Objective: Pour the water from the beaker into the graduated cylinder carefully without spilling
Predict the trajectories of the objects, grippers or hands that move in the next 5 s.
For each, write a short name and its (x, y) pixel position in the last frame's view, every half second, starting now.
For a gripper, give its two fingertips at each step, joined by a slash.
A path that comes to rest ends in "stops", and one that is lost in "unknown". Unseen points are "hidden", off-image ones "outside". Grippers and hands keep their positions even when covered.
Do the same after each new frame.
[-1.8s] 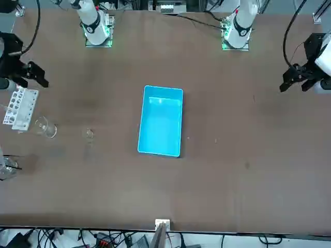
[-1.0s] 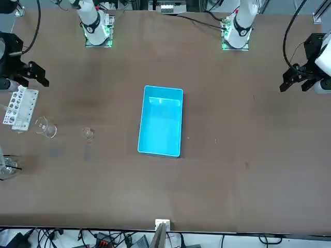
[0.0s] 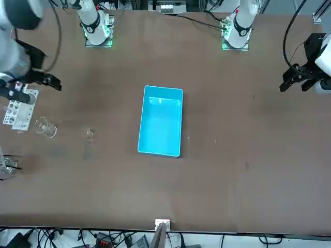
left gripper: (60, 89)/(41, 84) (85, 104)/(69, 100) (98, 118)/(87, 109) (100, 130)/(95, 112) (94, 135)/(93, 116) (91, 138)/(92, 120) (90, 141)/(91, 124) (88, 142)/(89, 127) (85, 141)/(87, 128) (83, 139)/(84, 127) (63, 139)/(63, 126)

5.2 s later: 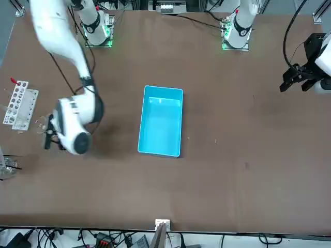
small clear glass beaker: hidden hidden hidden (44, 124) (41, 122) (41, 121) (41, 120) (40, 119) (39, 119) (37, 119) (35, 120)
left gripper: (53, 139)/(52, 126) (46, 135)/(45, 122) (44, 134)/(45, 120) (44, 132)/(45, 117) (45, 130)/(45, 115) (45, 129)/(45, 114) (46, 127)/(45, 113) (44, 127)/(44, 112) (43, 126)/(44, 112) (41, 126)/(42, 111) (39, 127)/(39, 112)

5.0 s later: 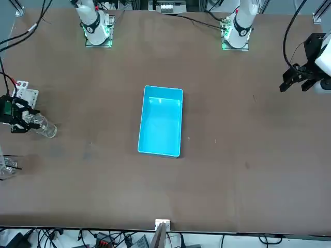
small clear glass beaker: (35, 120) (38, 122) (51, 125) (64, 129) (72, 130) (80, 131) (88, 132) stops
left gripper: (39, 127)/(39, 112) (42, 129)/(41, 115) (54, 133)/(52, 119) (65, 136)/(63, 123) (72, 138)/(71, 124) (79, 139)/(80, 125) (85, 140)/(88, 126) (88, 142)/(90, 125) (86, 141)/(89, 125) (83, 140)/(88, 125) (78, 135)/(81, 123)

